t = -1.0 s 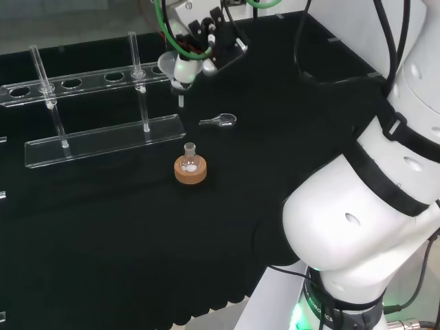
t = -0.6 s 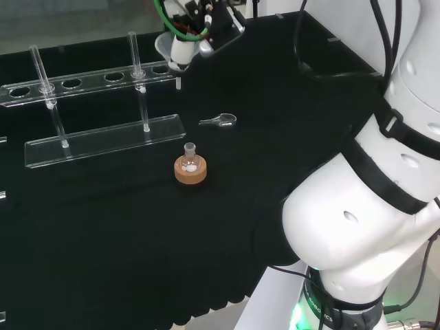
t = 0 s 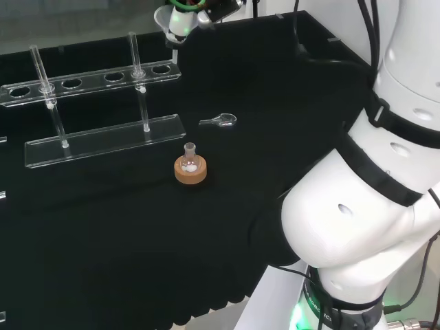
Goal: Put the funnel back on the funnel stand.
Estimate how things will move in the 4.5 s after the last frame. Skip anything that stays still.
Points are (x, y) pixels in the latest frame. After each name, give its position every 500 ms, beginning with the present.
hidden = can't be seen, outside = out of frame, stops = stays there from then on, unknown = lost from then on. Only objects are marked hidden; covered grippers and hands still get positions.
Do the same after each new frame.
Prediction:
translucent plastic funnel: (172, 28) (173, 20) (164, 31) (163, 35) (161, 38) (160, 44) (159, 51) (161, 56) (162, 62) (164, 66)
robot's hand: (182, 26) (181, 18) (170, 29) (170, 35) (168, 35) (167, 42) (165, 48) (164, 53) (147, 45) (148, 35)

